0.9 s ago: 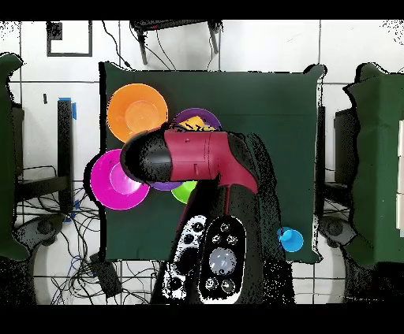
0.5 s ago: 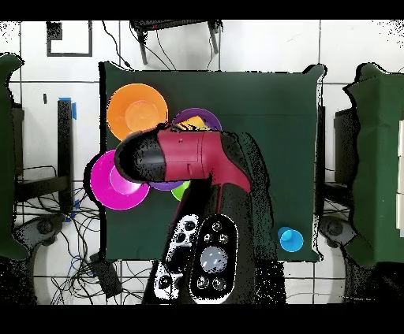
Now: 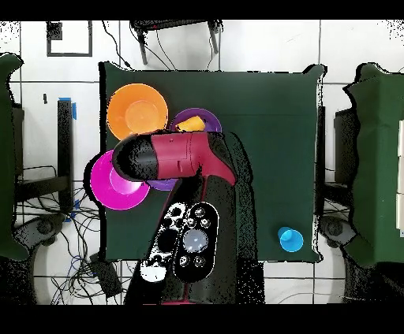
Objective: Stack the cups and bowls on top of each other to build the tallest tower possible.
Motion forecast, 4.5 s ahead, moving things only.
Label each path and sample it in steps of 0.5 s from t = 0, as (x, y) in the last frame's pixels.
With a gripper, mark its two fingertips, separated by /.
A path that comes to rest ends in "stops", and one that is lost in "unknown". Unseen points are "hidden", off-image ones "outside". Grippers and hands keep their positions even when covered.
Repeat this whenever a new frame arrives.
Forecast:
robot gripper: (148, 159)/(165, 159) (140, 157)/(156, 157) (126, 152)/(141, 152) (123, 151)/(133, 151) (123, 152)/(131, 152) (125, 154)/(133, 154) (128, 155)/(136, 155) (134, 153)/(142, 153) (143, 148)/(151, 148) (140, 147)/(154, 147)

